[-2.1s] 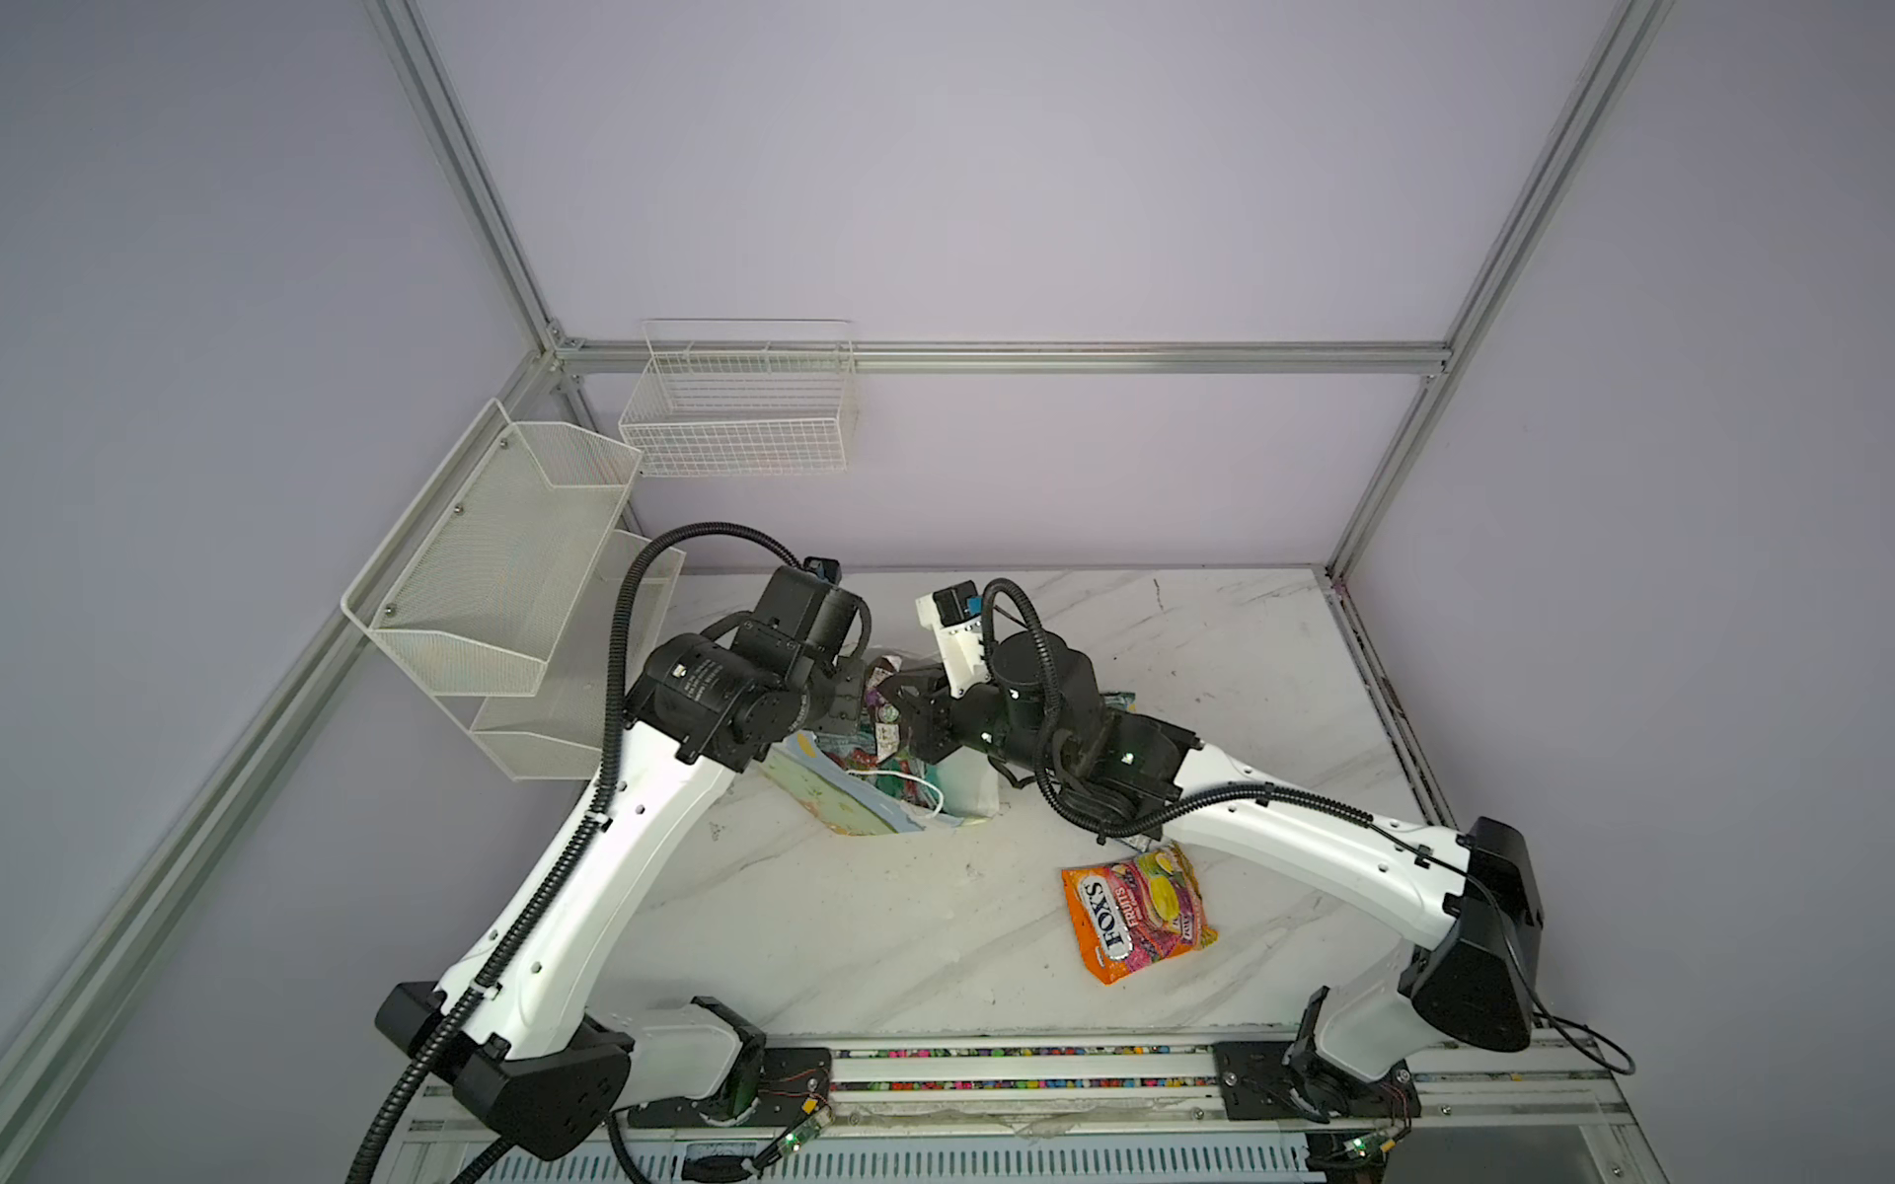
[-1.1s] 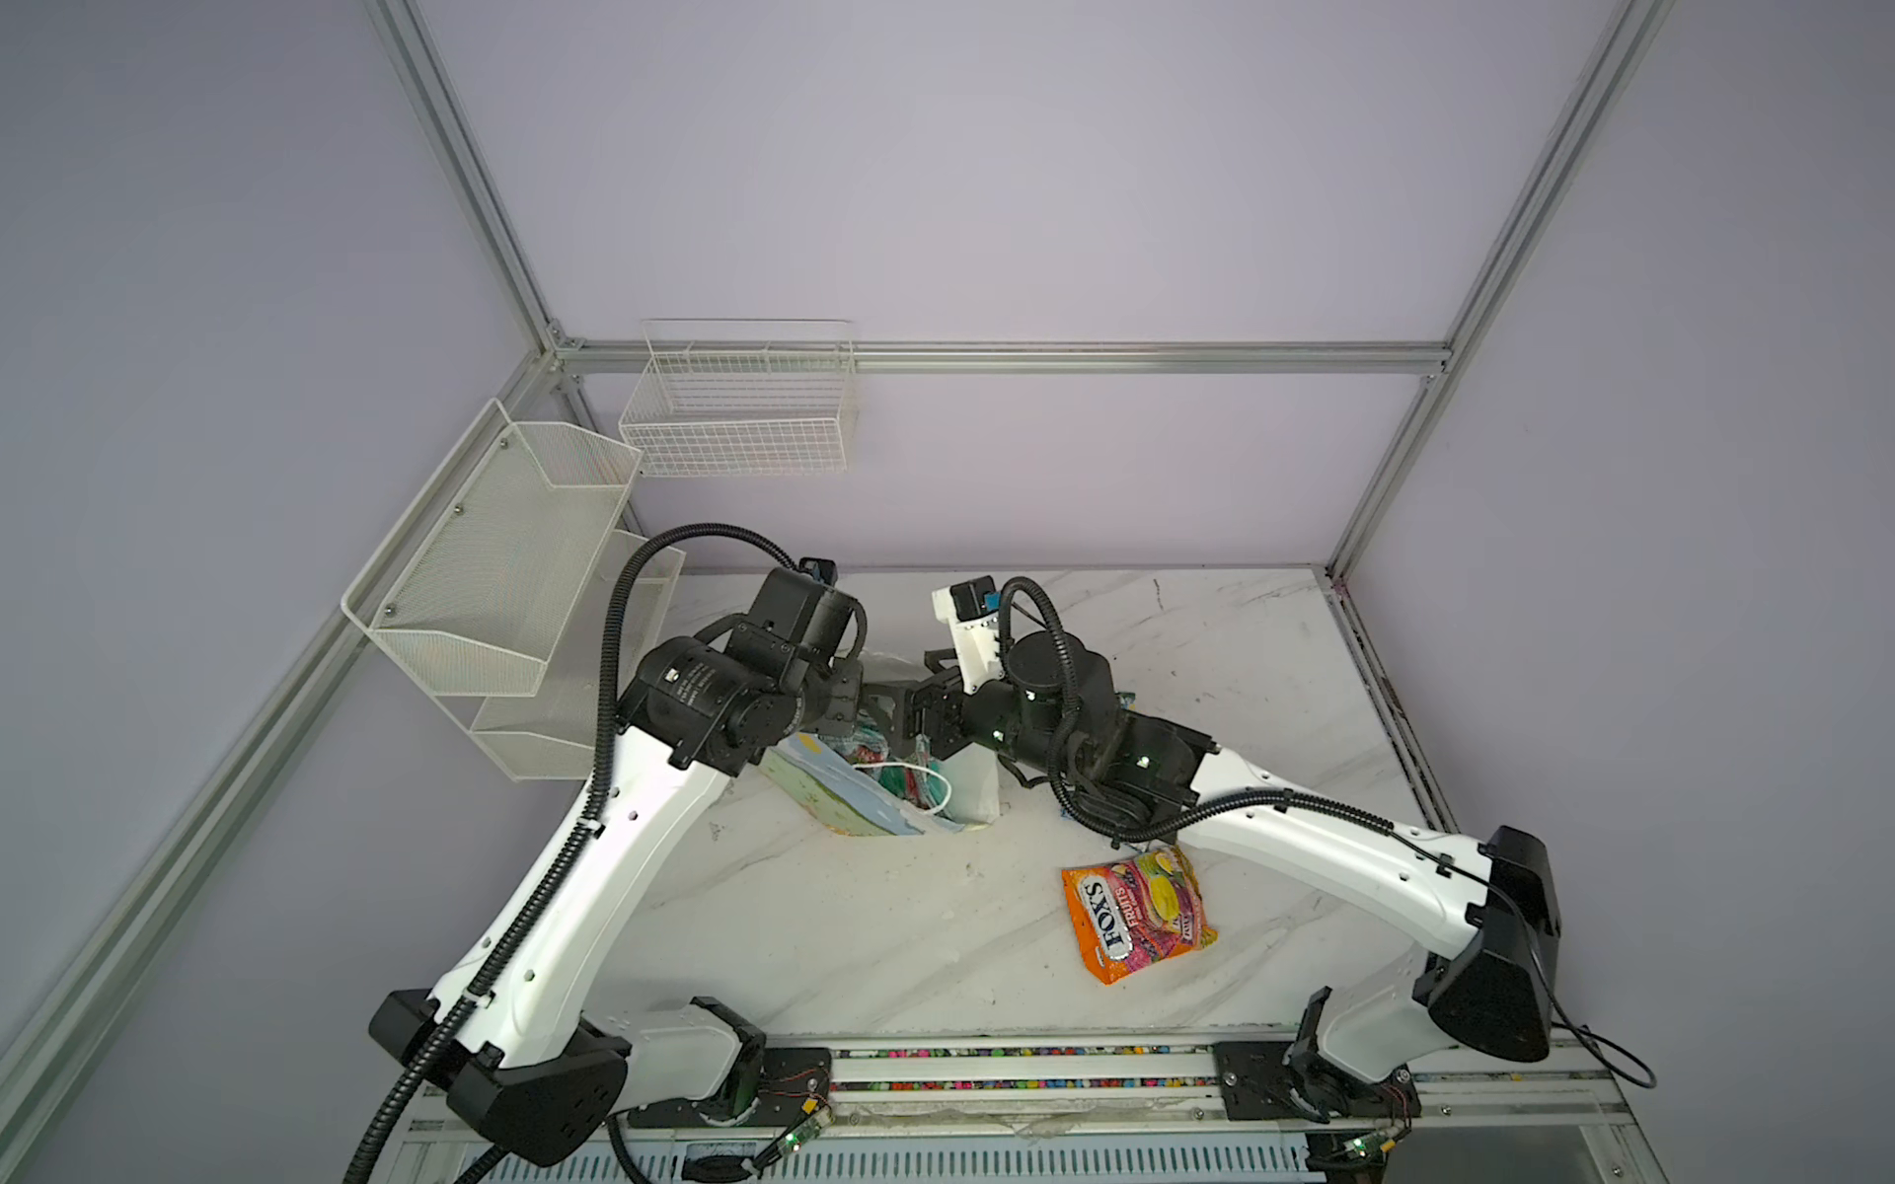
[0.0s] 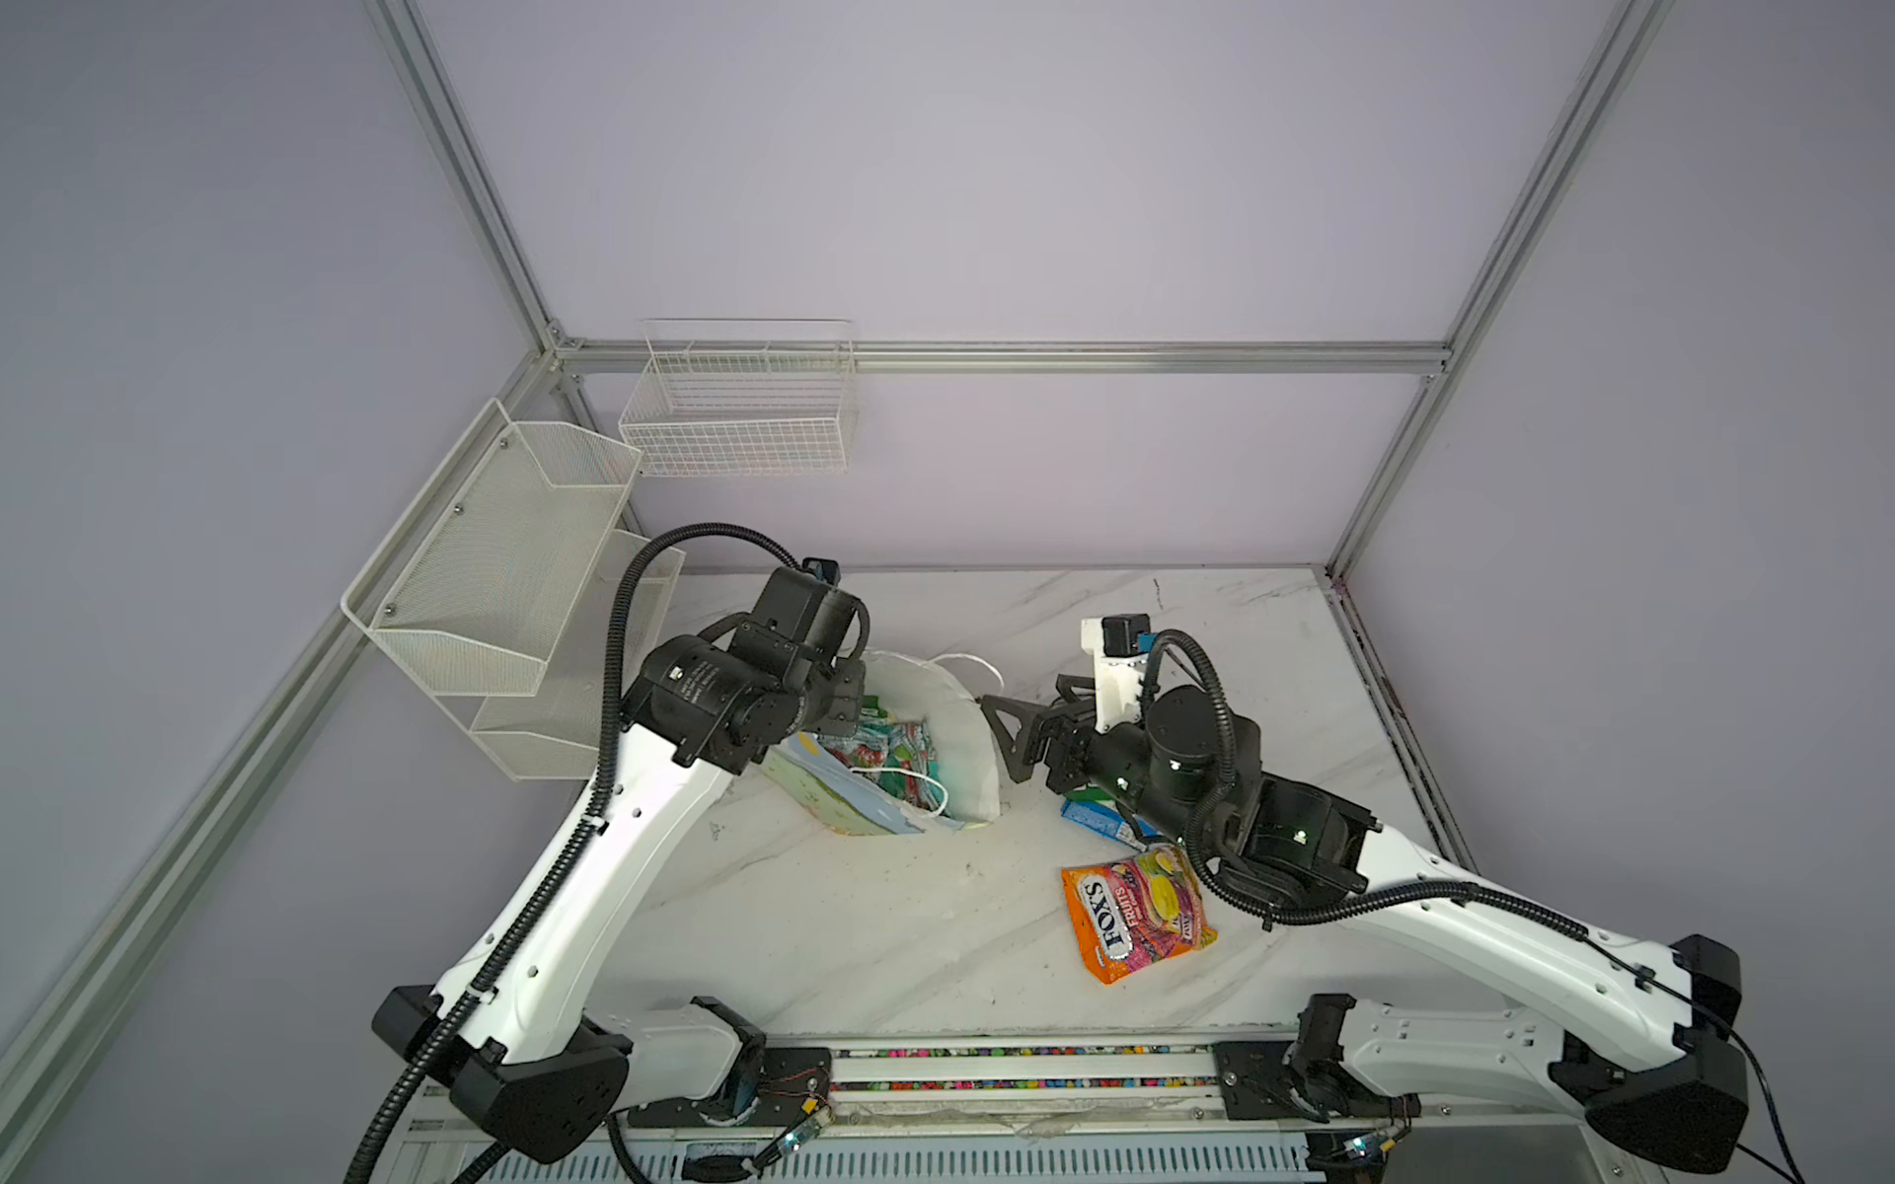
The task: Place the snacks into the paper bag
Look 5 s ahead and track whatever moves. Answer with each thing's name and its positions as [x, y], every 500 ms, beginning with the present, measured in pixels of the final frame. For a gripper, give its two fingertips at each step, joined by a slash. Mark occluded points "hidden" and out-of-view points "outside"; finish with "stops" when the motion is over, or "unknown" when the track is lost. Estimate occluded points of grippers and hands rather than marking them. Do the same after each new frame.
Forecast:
paper bag with white handles: [885, 749] [885, 749] [885, 749] [890, 749] [909, 747] [926, 745] [935, 743] stops
small dark snack packet: [879, 767] [879, 767] [879, 767] [882, 767] [897, 773] [912, 778] [922, 776] hidden hidden hidden hidden
robot's left gripper: [824, 686]/[826, 686] [825, 686]/[827, 686] [826, 686]/[828, 686] [827, 685]/[830, 685] [845, 690]/[847, 690] stops
robot's right gripper: [984, 703]/[1055, 684] [988, 748]/[1052, 735] [971, 794]/[1004, 789] [987, 787]/[990, 787] [996, 753]/[998, 752] [1010, 747]/[1013, 747] [1016, 732]/[1067, 729] [1093, 746]/[1153, 760] [1133, 822]/[1196, 849] [1142, 870]/[1207, 901] [1110, 878]/[1160, 909]

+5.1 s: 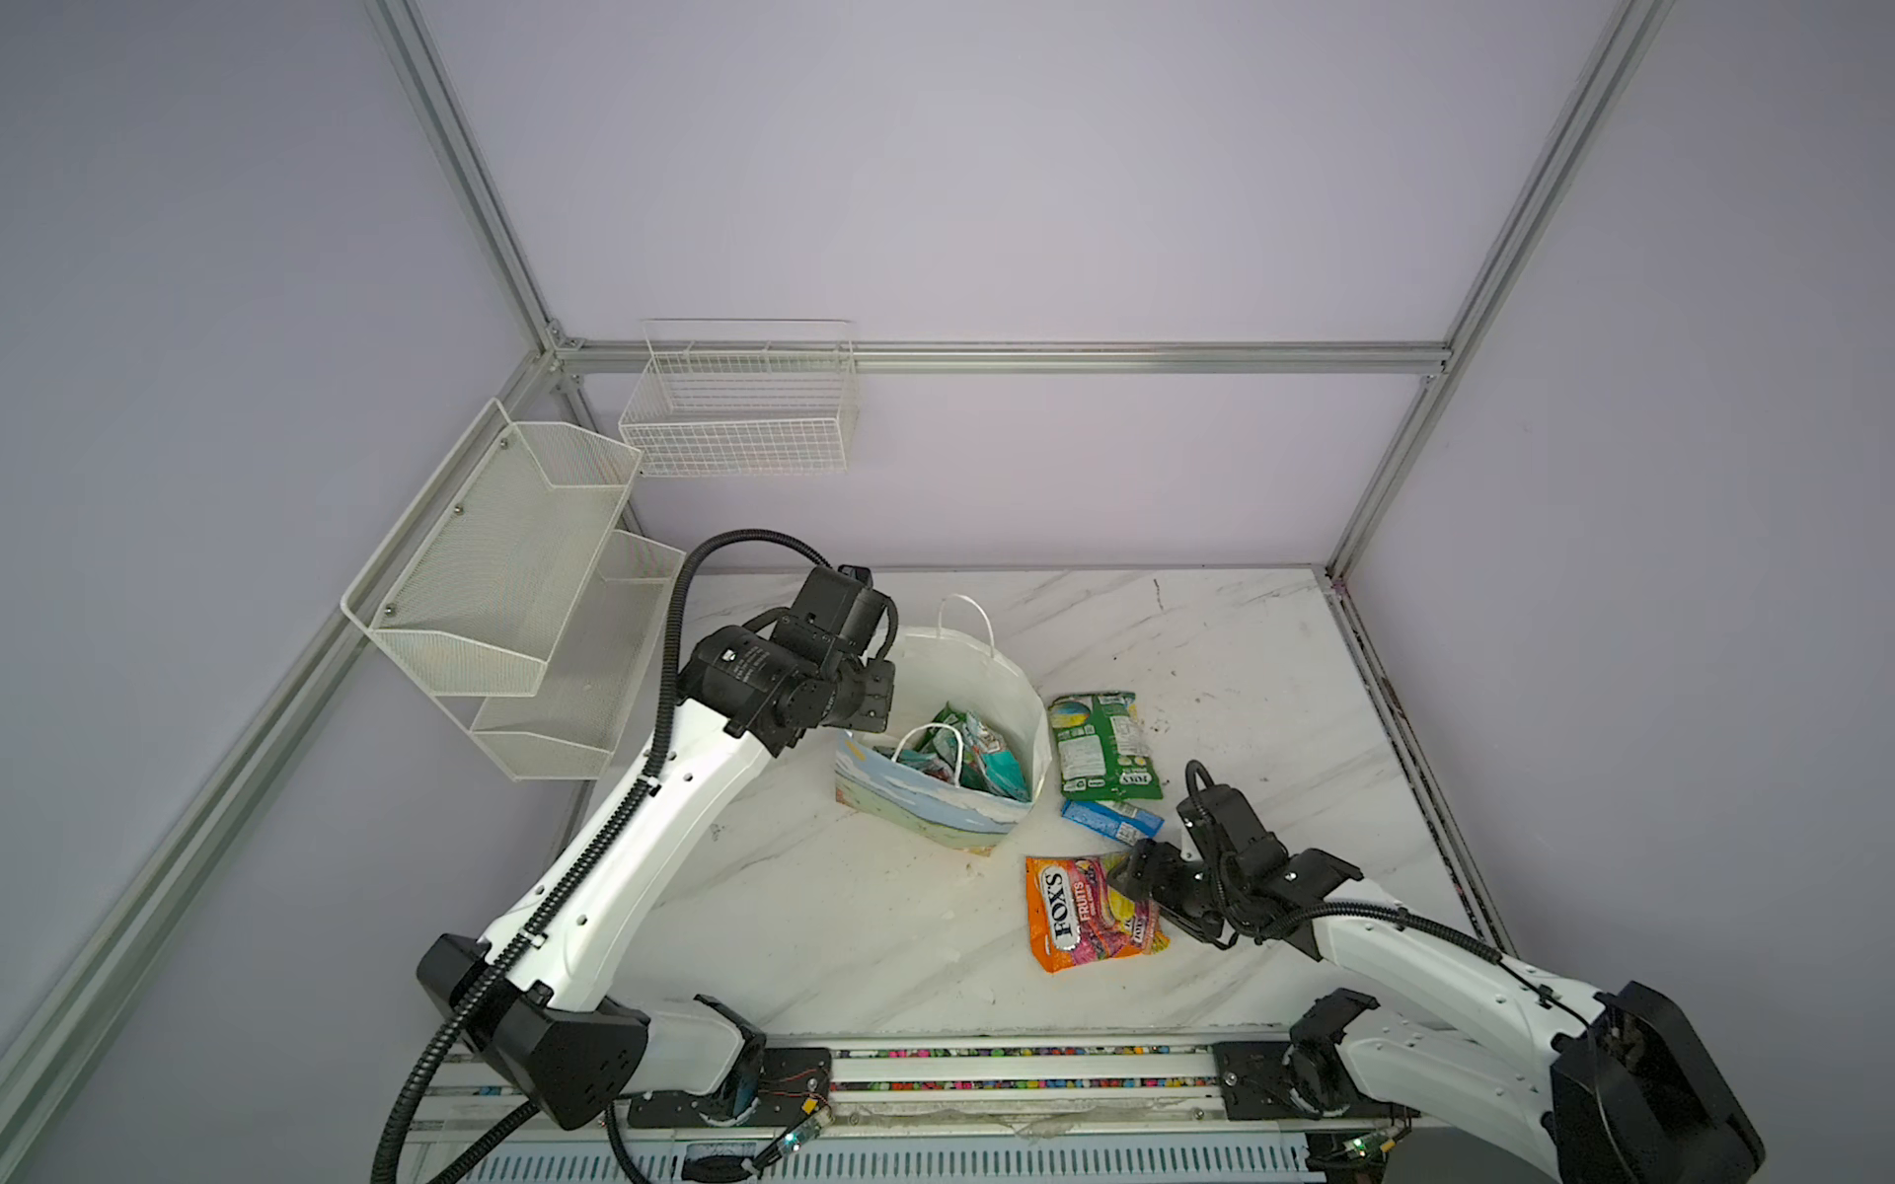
orange Fox's candy packet: [1095, 909] [1085, 903] [1094, 895] [1108, 884] [1120, 863] [1132, 816] [1141, 770] [1153, 727] [1162, 696] [1163, 680] [1159, 662]
robot's right gripper: [1110, 878]/[1156, 907] [1116, 885]/[1140, 901] [1127, 881]/[1133, 885] [1135, 852]/[1141, 855] [1145, 824]/[1151, 826] [1159, 782]/[1165, 783] [1175, 735]/[1182, 736] [1189, 698]/[1196, 698] [1203, 665]/[1210, 665] [1207, 654]/[1214, 653] [1204, 640]/[1211, 638]

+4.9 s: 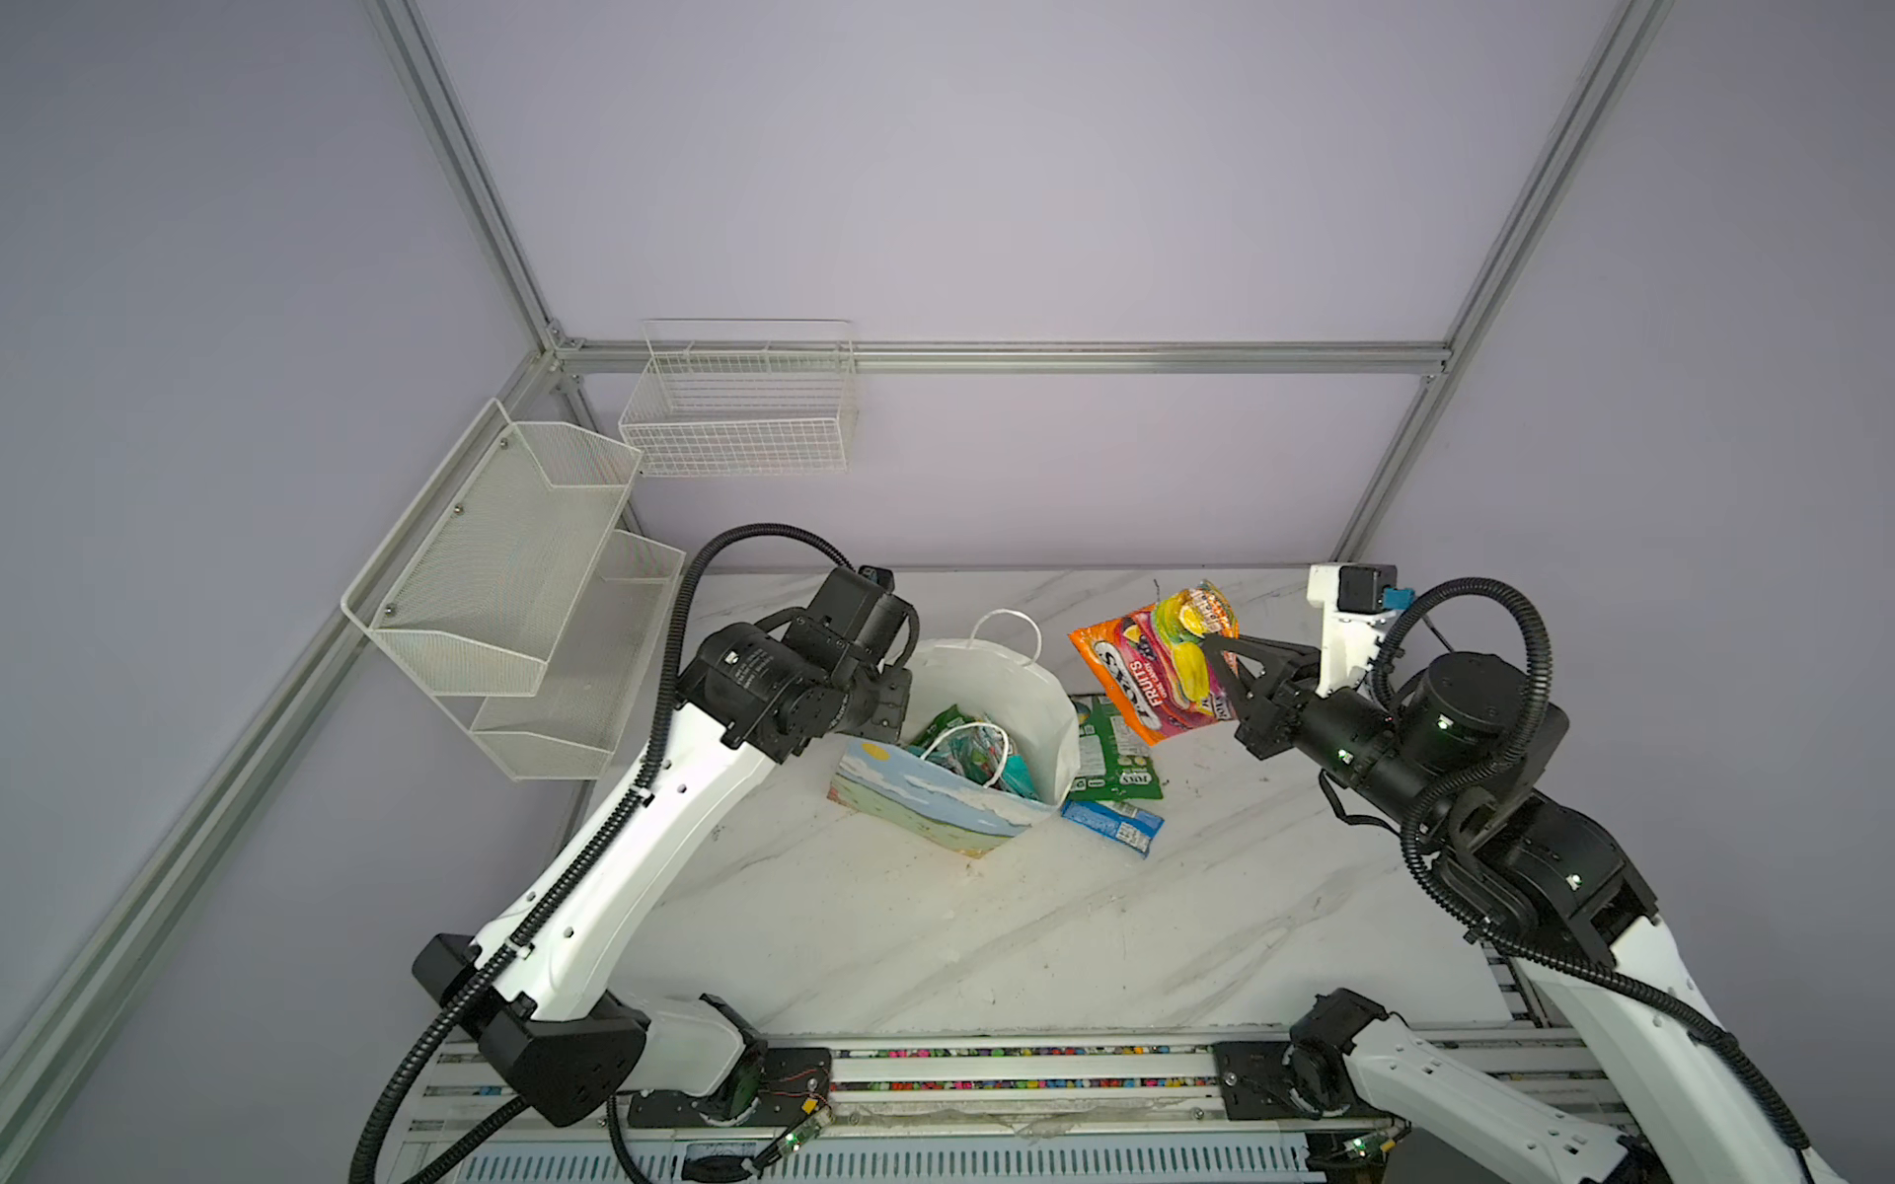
orange Fox's candy packet: [1161, 663] [1148, 657] [1133, 651] [1119, 653] [1102, 659] [1087, 663] [1054, 681] [1005, 721] [984, 737] stops
robot's right gripper: [1205, 641]/[1212, 639] [1197, 635]/[1203, 633] [1186, 628]/[1191, 626] [1171, 630]/[1176, 628] [1155, 636]/[1160, 634] [1143, 639]/[1146, 635] [1123, 651]/[1127, 648] [1032, 698]/[1037, 695] [1018, 700]/[1024, 697] [1000, 709]/[1006, 705] [993, 709]/[1000, 705]

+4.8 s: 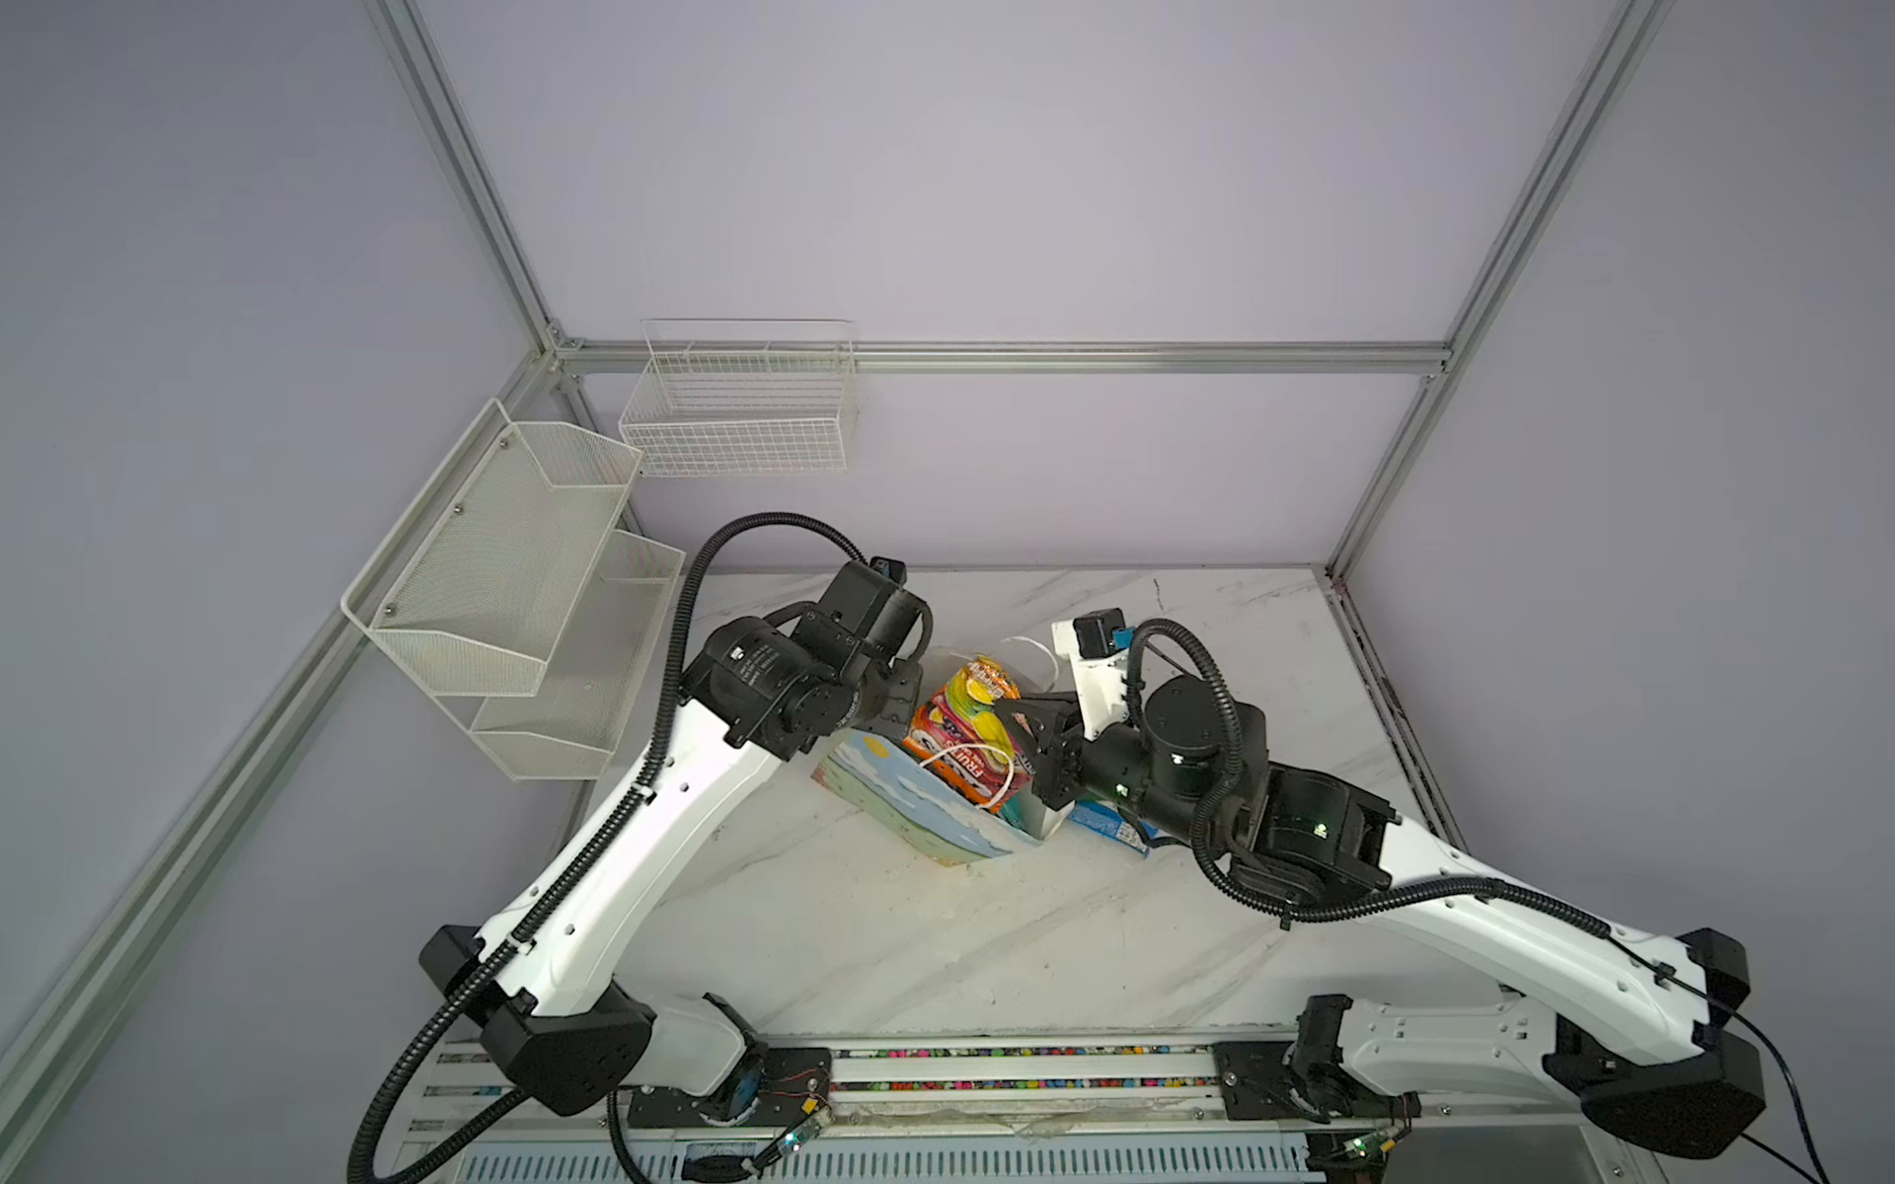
orange Fox's candy packet: [971, 737] [968, 743] [963, 782] stops
robot's right gripper: [996, 707]/[1003, 703] [991, 710]/[998, 707] [970, 721]/[999, 703] [1013, 698]/[1054, 677] [1058, 684]/[1131, 667] [1070, 683]/[1150, 675] [1064, 681]/[1145, 675] [1075, 671]/[1151, 673] [1093, 668]/[1165, 678] [1101, 678]/[1169, 693] [1112, 697]/[1177, 716]

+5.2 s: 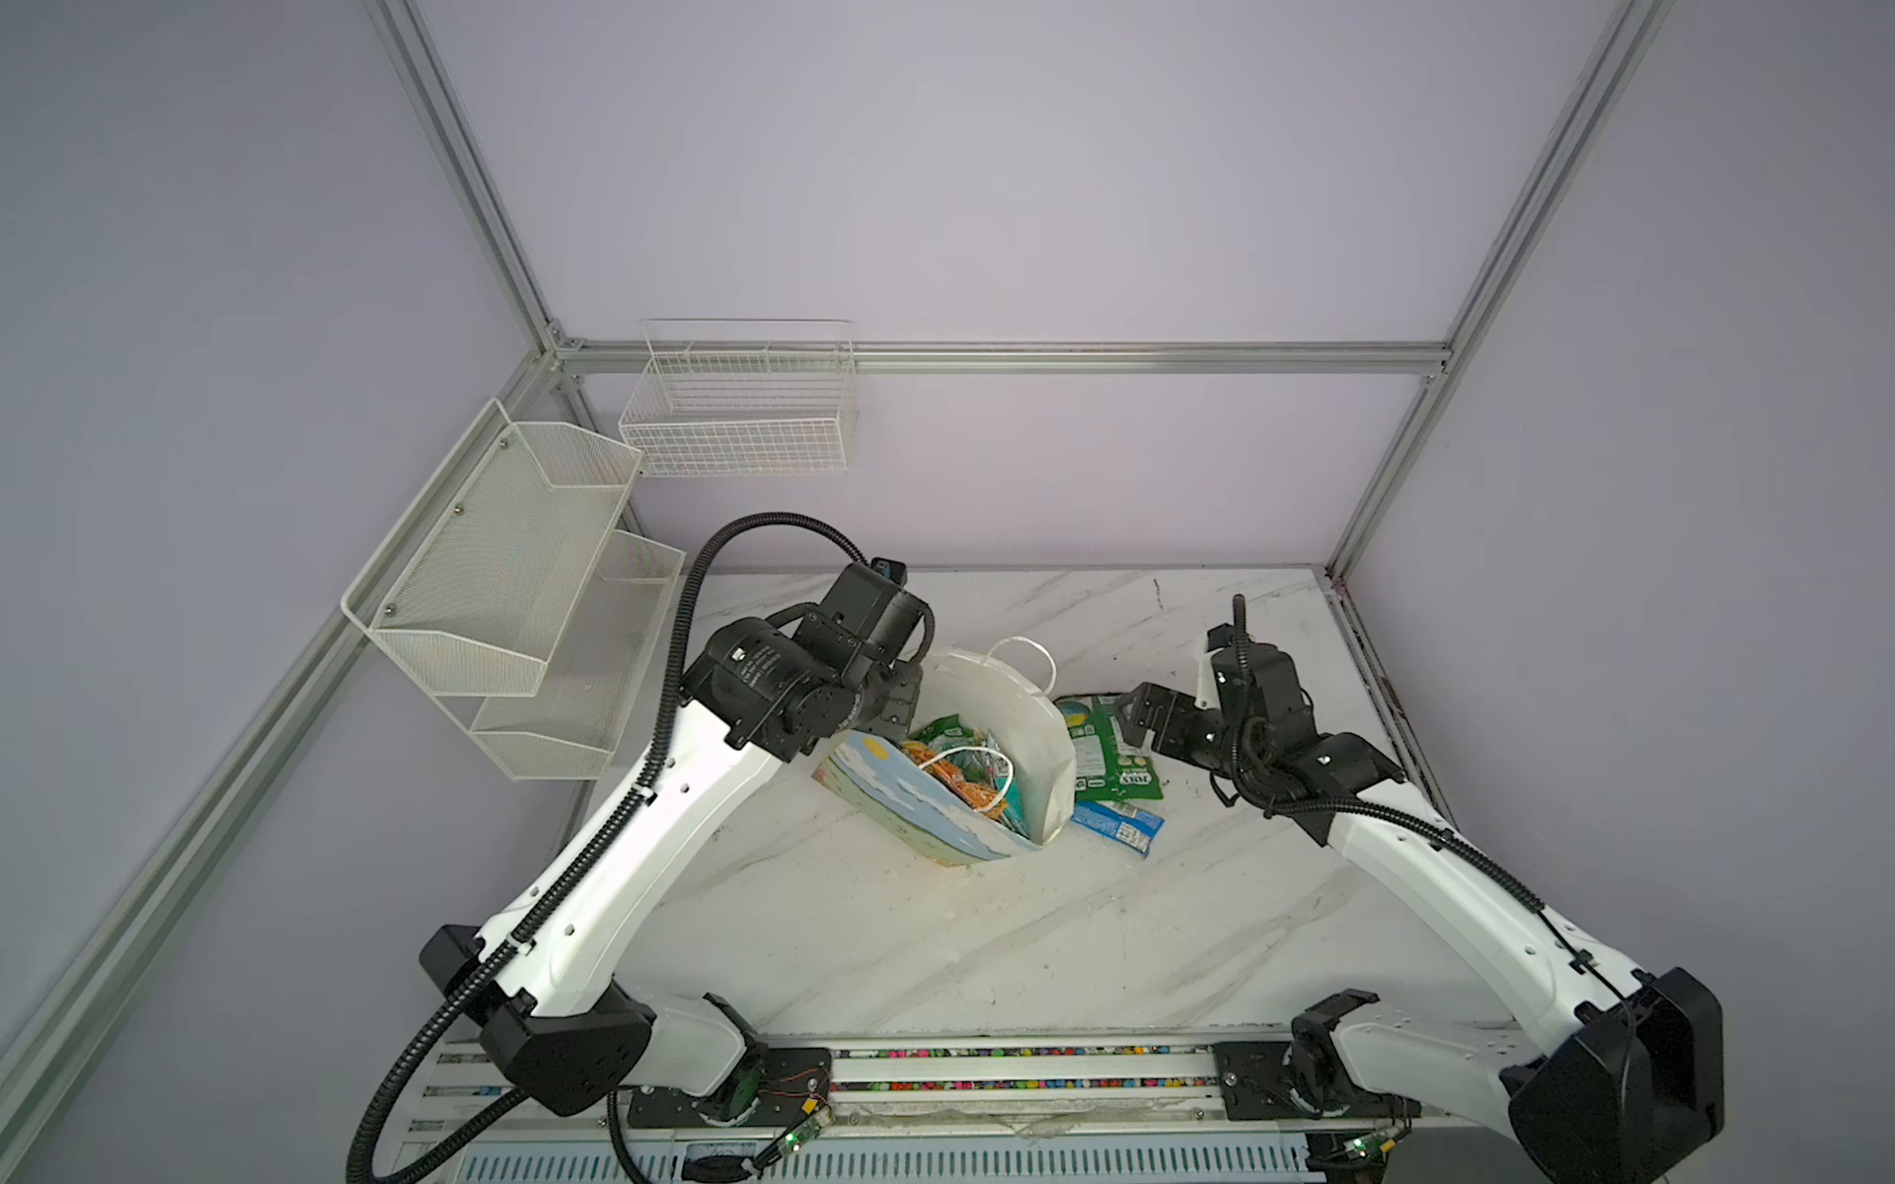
robot's right gripper: [1117, 705]/[1181, 727] [1136, 725]/[1191, 754] [1144, 743]/[1192, 778] [1142, 764]/[1184, 802] [1135, 757]/[1172, 791] [1129, 754]/[1160, 783] [1128, 761]/[1148, 781] [1139, 786]/[1140, 788] [1148, 786]/[1149, 787] [1154, 772]/[1156, 773] [1159, 749]/[1161, 750]

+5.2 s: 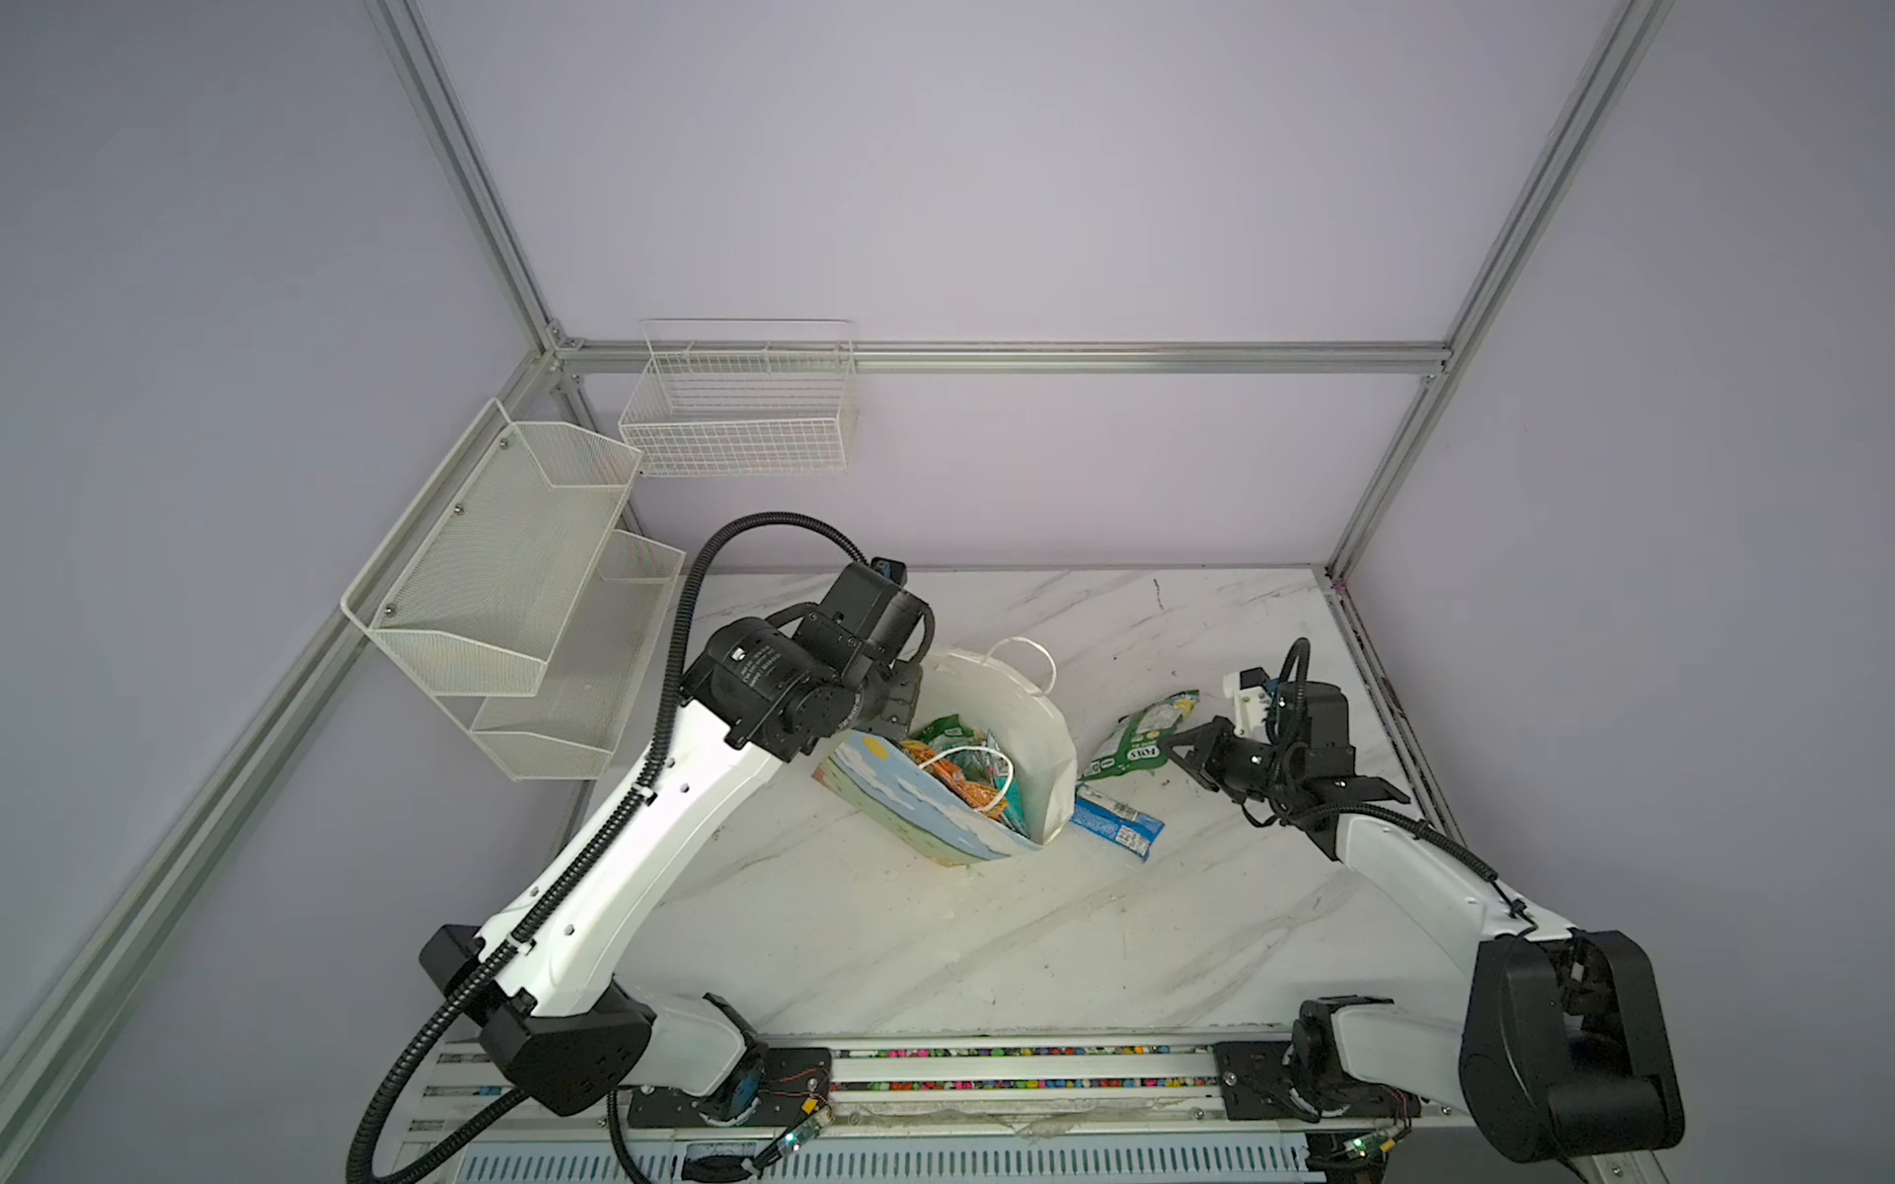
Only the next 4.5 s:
green Fox's candy packet: [1140, 737] [1142, 737] [1143, 734] [1145, 724] [1148, 713] [1152, 701] [1161, 690] [1166, 685] [1165, 675] [1130, 679]
robot's right gripper: [1161, 743]/[1162, 744] [1164, 731]/[1165, 733] [1170, 712]/[1172, 713] [1176, 700]/[1177, 702] [1181, 686]/[1181, 688] [1187, 669]/[1187, 670] [1198, 653]/[1198, 654] [1205, 647]/[1204, 648] [1208, 636]/[1207, 637] [1178, 631]/[1177, 632]

